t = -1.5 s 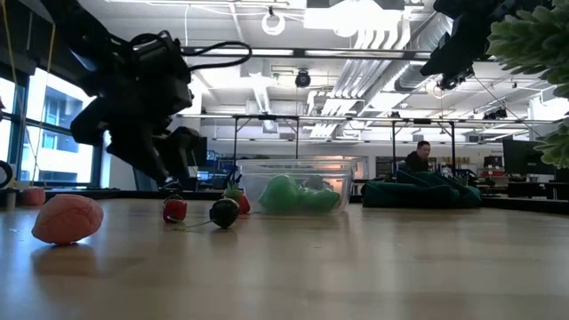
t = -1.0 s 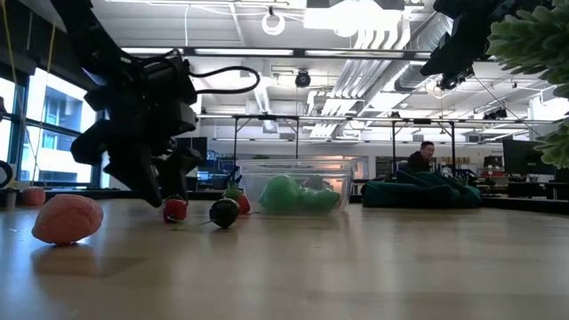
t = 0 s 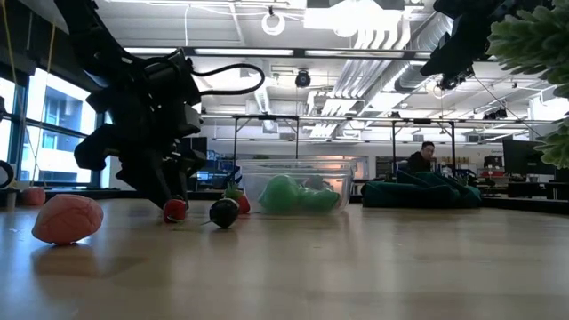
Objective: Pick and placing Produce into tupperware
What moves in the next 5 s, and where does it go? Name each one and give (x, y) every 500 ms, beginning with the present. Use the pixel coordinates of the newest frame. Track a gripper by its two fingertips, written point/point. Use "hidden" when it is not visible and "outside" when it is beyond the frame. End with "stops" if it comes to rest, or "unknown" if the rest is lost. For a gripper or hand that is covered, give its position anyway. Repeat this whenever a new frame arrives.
small dark berry: (175, 203) (182, 184) (189, 165) (244, 132) (299, 98) (297, 146) (286, 170) (284, 174) (284, 174) hidden hidden
robot's left gripper: (176, 217)/(164, 217) (183, 212)/(173, 211) (196, 171)/(183, 167) (279, 70)/(269, 68) (316, 76)/(311, 77) (307, 158)/(302, 159) (295, 174)/(289, 174) (295, 176)/(289, 176) (296, 176)/(286, 177) (289, 166)/(276, 163) (224, 140)/(212, 130)

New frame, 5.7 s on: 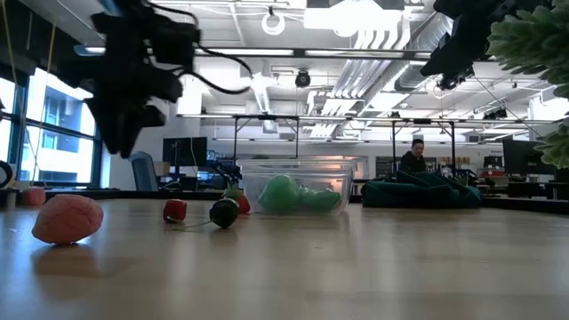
robot's left gripper: (124, 157)/(114, 153) (115, 145)/(101, 140) (88, 184)/(69, 179) (75, 207)/(56, 203) (81, 213)/(63, 211) (96, 212)/(82, 212) (98, 212)/(89, 213) (98, 212)/(93, 212) (159, 172)/(155, 172) (255, 64)/(254, 64) (292, 120)/(290, 120)

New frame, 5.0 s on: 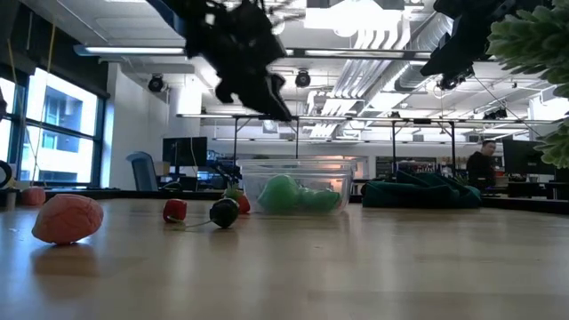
clear plastic tupperware: (297, 187) (297, 187) (295, 187) (294, 187) (294, 187) (309, 187) (323, 187) stops
robot's left gripper: (292, 120)/(290, 120) (281, 175)/(278, 175) (277, 177)/(272, 177) (280, 164)/(273, 163) (222, 164)/(213, 160) (245, 179)/(236, 176) (267, 173)/(258, 171) (263, 174)/(254, 172) (239, 178)/(228, 173) (230, 175)/(209, 174) (244, 179)/(222, 180)

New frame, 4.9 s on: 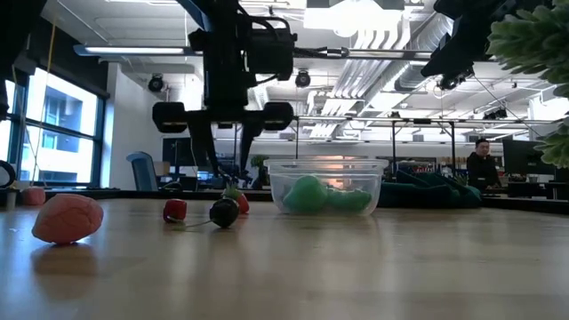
red toy strawberry: (236, 201) (212, 196) (186, 199) stops
robot's left gripper: (240, 176)/(218, 177) (247, 197)/(226, 199) (224, 204)/(203, 203) (214, 202)/(199, 202) (214, 186)/(204, 186) (210, 119)/(202, 117) (185, 87)/(179, 87) (191, 139)/(178, 137) (193, 175)/(182, 176) (192, 188)/(182, 191) (190, 189)/(179, 191)

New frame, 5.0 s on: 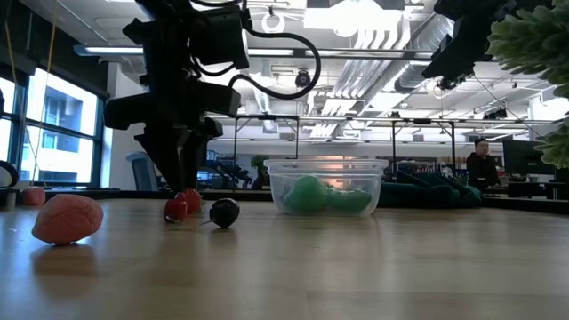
robot's left gripper: (190, 189)/(179, 191) (175, 191)/(161, 192) (186, 185)/(168, 190) (197, 187)/(175, 191) (191, 190)/(167, 193) (193, 189)/(168, 192) (192, 205)/(167, 208) (198, 194)/(173, 197) (191, 193)/(166, 196) (208, 191)/(185, 195) (211, 190)/(187, 195)

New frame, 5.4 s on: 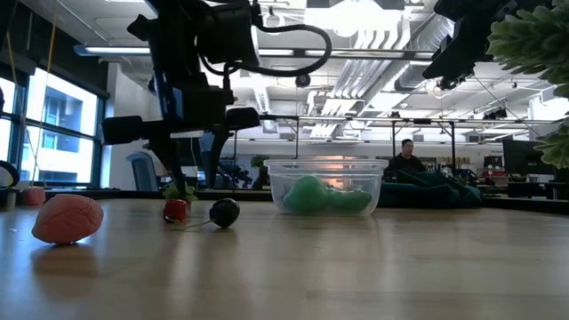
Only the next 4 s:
robot's left gripper: (209, 189)/(185, 194) (201, 192)/(157, 198) (200, 195)/(159, 199) (200, 198)/(160, 199) (193, 209)/(157, 212) (196, 209)/(160, 212) (195, 209)/(159, 212) (189, 210)/(166, 211) (194, 209)/(170, 211)

